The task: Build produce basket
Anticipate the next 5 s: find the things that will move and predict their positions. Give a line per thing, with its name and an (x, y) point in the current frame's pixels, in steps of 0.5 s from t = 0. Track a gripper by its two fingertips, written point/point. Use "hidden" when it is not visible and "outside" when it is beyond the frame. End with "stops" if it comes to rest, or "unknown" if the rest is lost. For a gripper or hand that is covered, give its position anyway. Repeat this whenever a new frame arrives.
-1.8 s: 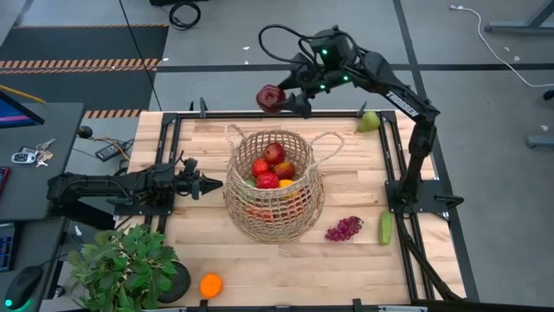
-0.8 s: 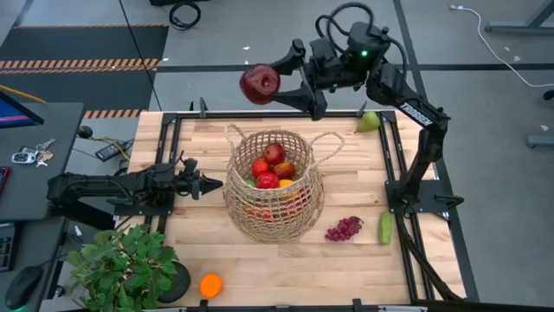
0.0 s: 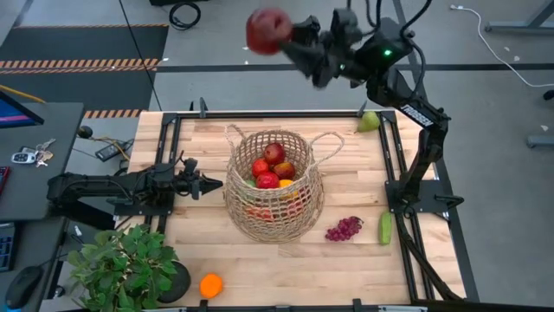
dark red apple: (269, 31) (275, 17) (262, 46) (248, 86) (248, 123) (258, 147) (276, 165) (295, 171) (299, 169) stops
robot's right gripper: (278, 43)/(273, 25) (289, 9)/(280, 8) (271, 57)/(270, 33) (253, 100)/(251, 72) (255, 138)/(248, 115) (261, 155)/(252, 134) (275, 171)/(269, 152) (273, 160)/(271, 139) (290, 187)/(276, 164) (323, 237)/(309, 216) (354, 243)/(353, 221)

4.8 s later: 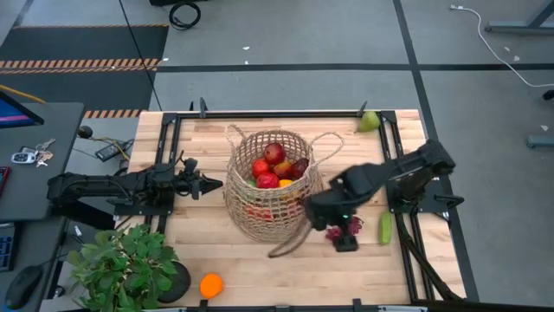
light green cucumber: (385, 228) (385, 228) (385, 228) (385, 228) (385, 228) (385, 228) (384, 229) (377, 229) (359, 223) (338, 220) (324, 211)
robot's right gripper: (337, 248)/(331, 225) (367, 231)/(378, 216) (379, 228)/(396, 218) (373, 229)/(391, 222) (376, 234)/(395, 229) (374, 233)/(393, 229) (378, 232)/(390, 229) (375, 235)/(381, 233) (355, 223)/(361, 221) (334, 224)/(338, 221) (321, 223)/(321, 220)

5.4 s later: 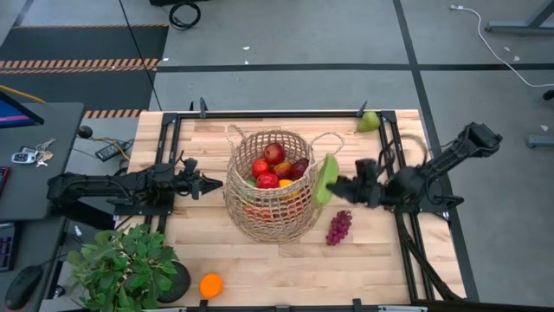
light green cucumber: (325, 180) (325, 155) (304, 150) (285, 146) (276, 150) (275, 159) (273, 166) stops
robot's right gripper: (325, 187)/(320, 186) (325, 161)/(320, 159) (300, 159)/(303, 154) (286, 156)/(289, 148) (271, 152)/(274, 145) (271, 167)/(274, 160) (274, 173)/(277, 161) (272, 167)/(279, 152) (282, 122)/(293, 104) (317, 106)/(333, 82) (351, 107)/(371, 88)

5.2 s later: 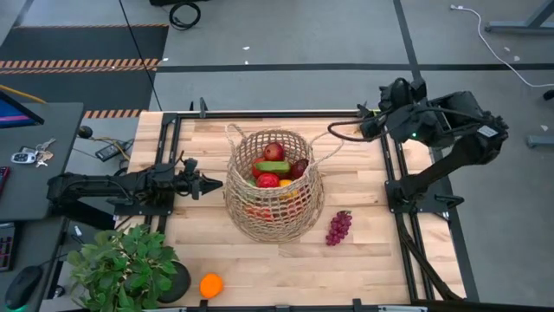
green pear: (368, 122) (368, 122) (368, 122) (368, 122) (368, 122) (368, 122) (360, 129) (352, 137) stops
robot's right gripper: (358, 105)/(379, 89) (353, 130)/(370, 119) (346, 127)/(362, 121) (352, 119)/(369, 121) (352, 113)/(370, 112) (356, 114)/(374, 109) (351, 123)/(367, 119) (337, 133)/(353, 127) (333, 123)/(348, 115) (343, 136)/(359, 130) (341, 141)/(356, 136)

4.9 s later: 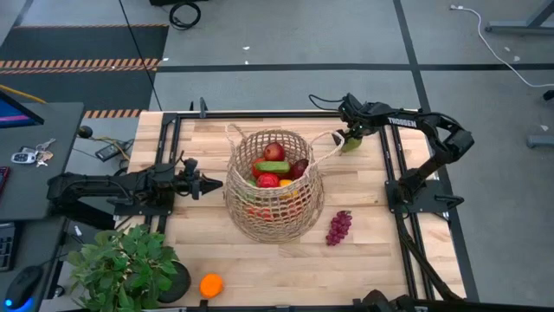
green pear: (351, 140) (351, 139) (330, 110) (310, 81) (301, 57) (298, 37) (290, 49) (281, 69) (274, 95) (264, 121) (260, 146)
robot's right gripper: (341, 141)/(357, 136) (340, 139)/(354, 134) (325, 125)/(338, 122) (304, 88)/(312, 91) (296, 46)/(295, 47) (300, 30)/(294, 33) (307, 14)/(301, 19) (281, 61)/(280, 62) (270, 94)/(275, 86) (257, 131)/(258, 111) (263, 159)/(259, 140)

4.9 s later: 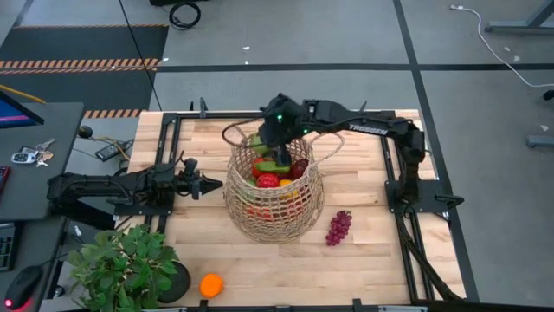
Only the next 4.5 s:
green pear: (261, 143) (253, 158) (247, 170) stops
robot's left gripper: (222, 183)/(222, 184) (222, 183)/(222, 184) (222, 183)/(222, 184) (222, 183)/(222, 184) (222, 183)/(222, 184) (222, 183)/(222, 184) (222, 174)/(221, 171) (215, 176)/(213, 173) (227, 164)/(226, 164) (233, 219)/(233, 225)
robot's right gripper: (262, 155)/(258, 136) (260, 166)/(260, 146) (265, 125)/(272, 106) (310, 107)/(320, 92) (329, 133)/(339, 125) (345, 141)/(347, 132) (337, 178)/(331, 165) (333, 165)/(331, 152) (332, 152)/(333, 139) (333, 164)/(331, 150)

